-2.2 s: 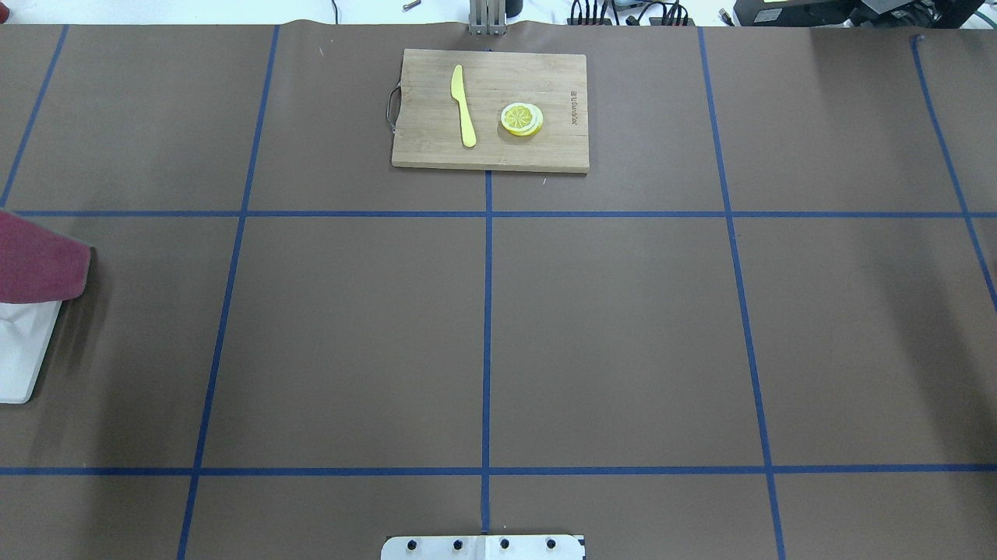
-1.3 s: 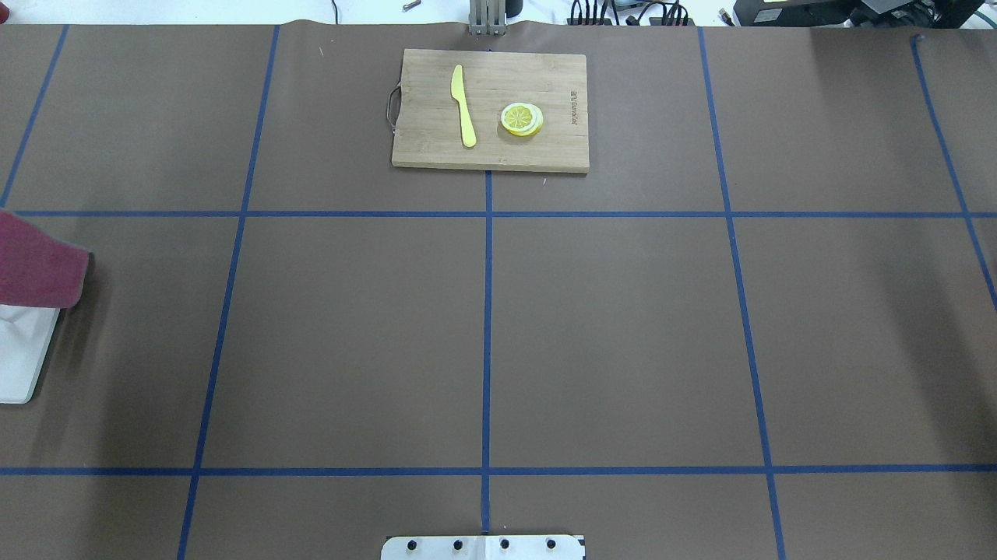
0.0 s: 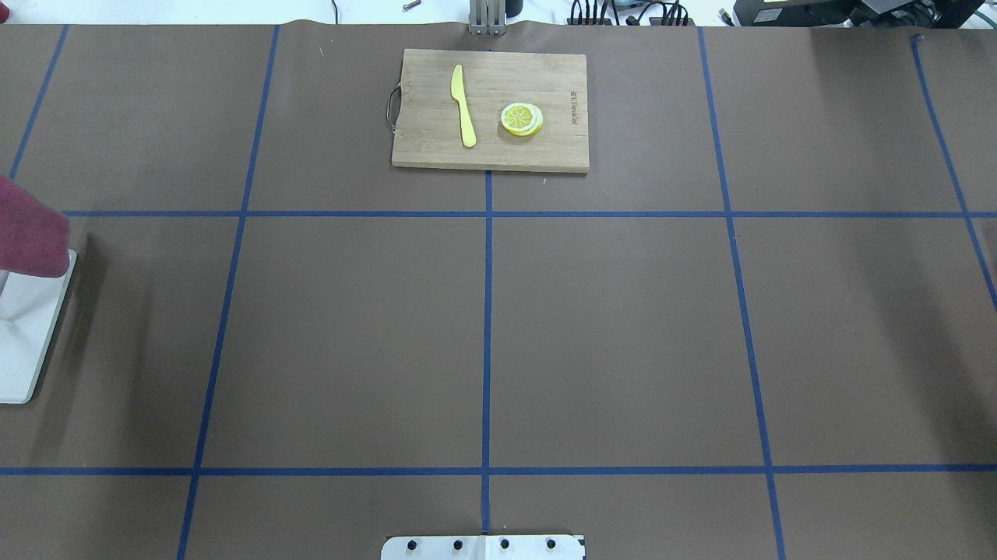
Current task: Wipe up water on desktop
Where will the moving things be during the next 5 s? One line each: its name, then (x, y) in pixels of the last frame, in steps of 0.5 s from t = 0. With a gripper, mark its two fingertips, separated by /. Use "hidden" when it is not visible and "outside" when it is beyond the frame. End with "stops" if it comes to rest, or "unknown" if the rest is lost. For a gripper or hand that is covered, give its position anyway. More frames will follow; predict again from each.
pink cloth: (20, 229) (41, 161) (88, 122) (139, 120) (221, 122) (318, 128) (368, 136) (385, 144) (400, 152) (409, 159) (423, 172)
robot's left gripper: outside outside (34, 107)/(36, 107) (108, 101)/(110, 101) (221, 103)/(223, 102) (308, 104)/(309, 103) (347, 102)/(348, 101) (362, 109)/(363, 107) (375, 117)/(376, 115) (386, 129)/(387, 127) (400, 138)/(402, 136)
robot's right gripper: outside outside (937, 190)/(994, 196) (747, 166)/(803, 184) (623, 166)/(680, 191) (564, 180)/(621, 208) (514, 204)/(571, 231) (489, 220)/(543, 253) (485, 255)/(553, 254) (498, 258)/(567, 237) (480, 245)/(549, 223)

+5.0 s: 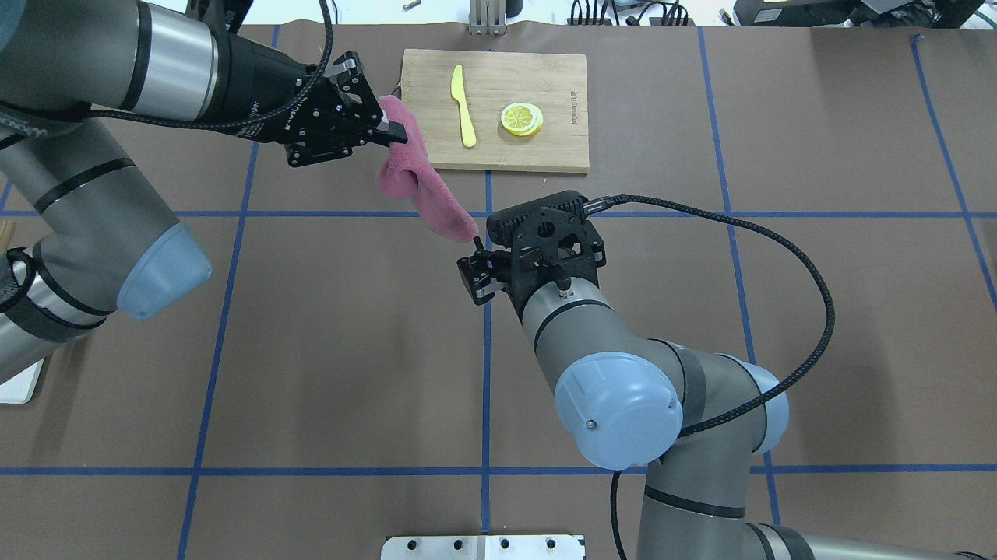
pink cloth: (424, 173) (443, 182) (451, 179) (457, 174) (463, 169) (469, 165) (471, 171) (471, 172) (464, 169) (458, 171) (490, 252)
robot's left gripper: (402, 139)/(403, 137) (435, 156)/(437, 154) (441, 156)/(443, 155) (446, 147)/(447, 146) (448, 134)/(449, 132) (458, 133)/(459, 131) (463, 143)/(465, 141) (466, 150)/(467, 148) (461, 153)/(463, 151) (437, 125)/(438, 124) (382, 111)/(405, 87)
robot's right gripper: (478, 243)/(547, 222) (465, 236)/(529, 218) (469, 233)/(522, 218) (461, 237)/(531, 219) (458, 243)/(528, 225) (461, 241)/(523, 226) (471, 230)/(503, 223) (486, 223)/(488, 223) stops

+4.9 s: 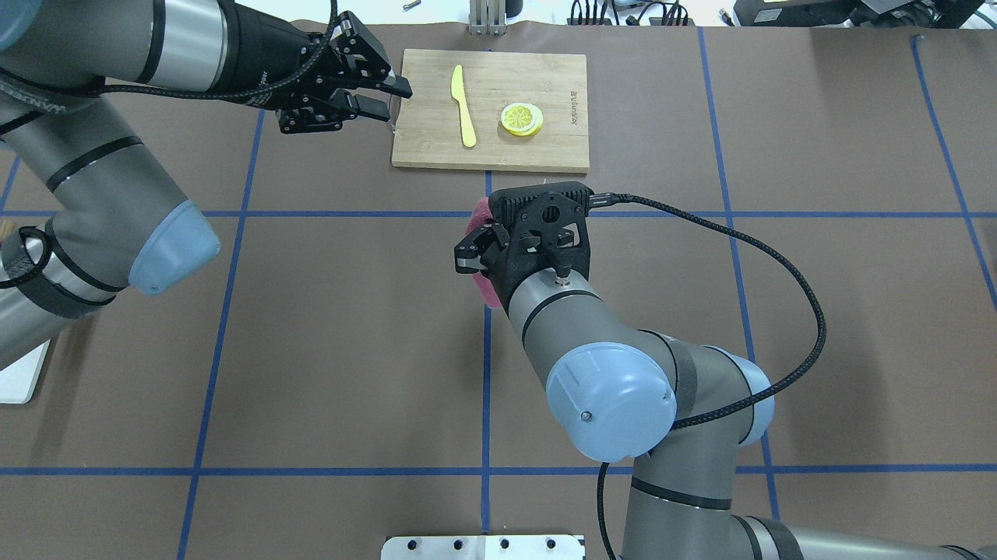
pink cloth: (489, 254) (492, 244) (503, 228) (503, 223) (508, 219) (568, 203) (628, 195) (690, 249) (702, 304) (640, 318) (539, 321)
robot's left gripper: (394, 108)/(407, 94) (306, 100)/(353, 51) (176, 50)/(231, 34) (44, 26)/(113, 56) outside outside outside stops
robot's right gripper: (491, 218)/(492, 217) (498, 216)/(500, 216) (520, 203)/(522, 202) (523, 198)/(525, 198) (527, 193)/(529, 192) (564, 168)/(565, 168) (668, 167)/(670, 166) (731, 227)/(732, 227) (749, 284)/(751, 283) (654, 302)/(656, 302) (539, 323)/(541, 323)

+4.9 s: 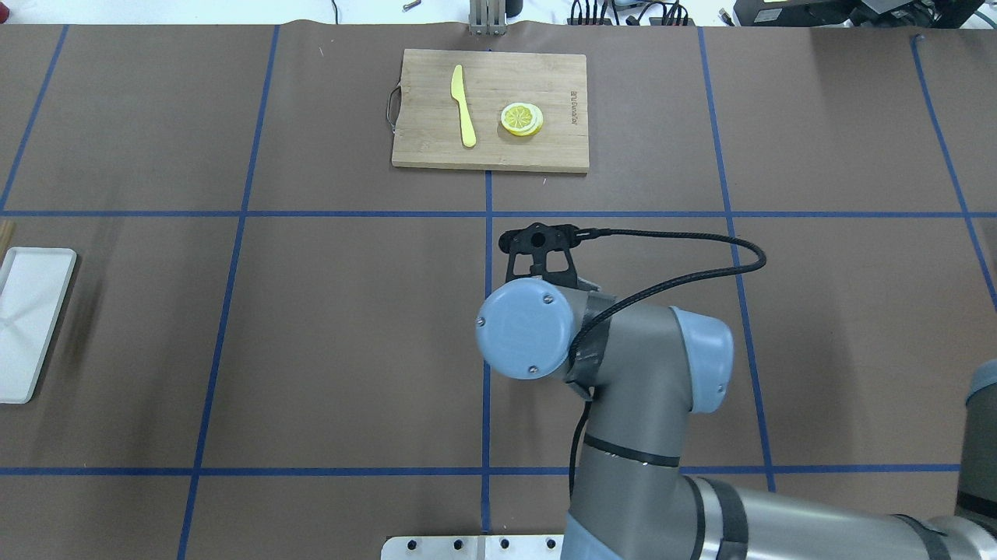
pink cloth: (558, 320) (487, 326) (515, 341) (621, 321) (717, 304) (673, 303) (598, 304) (527, 308) (493, 321) (600, 323) (681, 292)
robot's right gripper: (561, 315)/(563, 315) (471, 340)/(472, 340) (549, 345)/(551, 345) (682, 320)/(684, 320) (781, 297)/(783, 297) (751, 290)/(753, 289) (580, 296)/(581, 296) (477, 320)/(478, 320) (495, 324)/(496, 324) (634, 323)/(636, 322) (742, 301)/(743, 301)

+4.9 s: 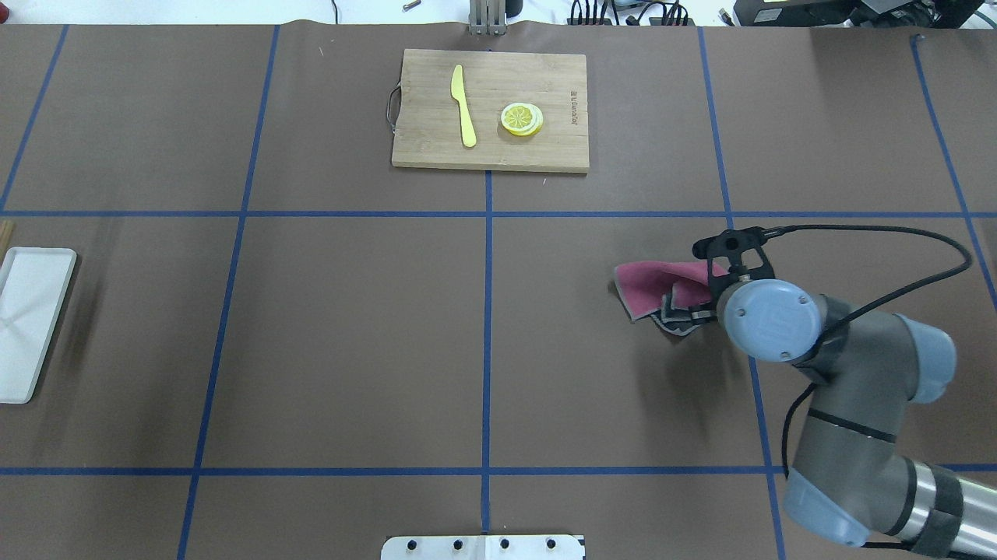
pink cloth: (670, 296) (723, 278) (783, 248) (894, 209) (988, 196) hidden hidden hidden hidden hidden hidden
robot's right gripper: (722, 306)/(724, 305) (774, 278)/(776, 278) (820, 228)/(821, 228) (982, 173)/(984, 173) outside outside outside outside outside outside outside

